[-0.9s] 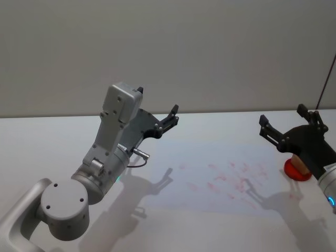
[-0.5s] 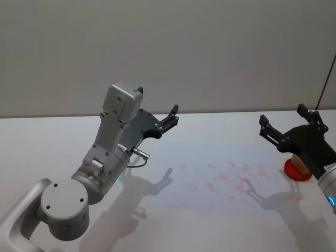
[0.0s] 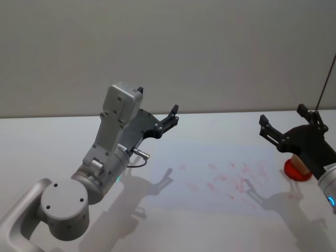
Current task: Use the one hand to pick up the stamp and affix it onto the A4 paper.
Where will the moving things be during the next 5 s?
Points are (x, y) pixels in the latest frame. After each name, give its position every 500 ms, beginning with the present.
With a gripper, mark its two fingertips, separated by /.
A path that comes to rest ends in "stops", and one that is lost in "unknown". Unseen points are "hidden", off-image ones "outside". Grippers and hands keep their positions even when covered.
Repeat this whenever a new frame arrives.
wooden stamp: (301, 164) (301, 164) (301, 164) (301, 164) (301, 164) (301, 164) (301, 164) (301, 164) (301, 164) (301, 164) (291, 158)
robot's right gripper: (262, 120)/(298, 109) (262, 120)/(298, 109) (273, 119)/(308, 108) (289, 127)/(323, 116) (294, 141)/(326, 130) (293, 152)/(323, 141) (292, 159)/(322, 149) (291, 163)/(320, 153) (288, 165)/(316, 155) (290, 163)/(307, 157) (294, 161)/(301, 159)

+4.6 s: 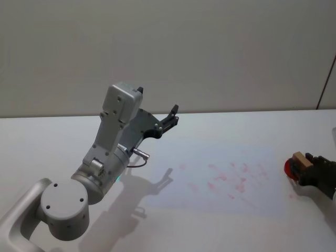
wooden stamp: (301, 164) (288, 157) (275, 149) (262, 142) (250, 149) (242, 154) (241, 155) (240, 140) (251, 129) (284, 143) (301, 155)
robot's right gripper: (291, 163)/(305, 158) (293, 160)/(300, 158) (277, 145)/(284, 142) (256, 141)/(263, 138) (241, 146)/(247, 143) (236, 152)/(242, 149) (235, 154)/(241, 151) (234, 138)/(240, 135) (244, 127)/(250, 125) (277, 142)/(283, 139) (294, 154)/(301, 151)

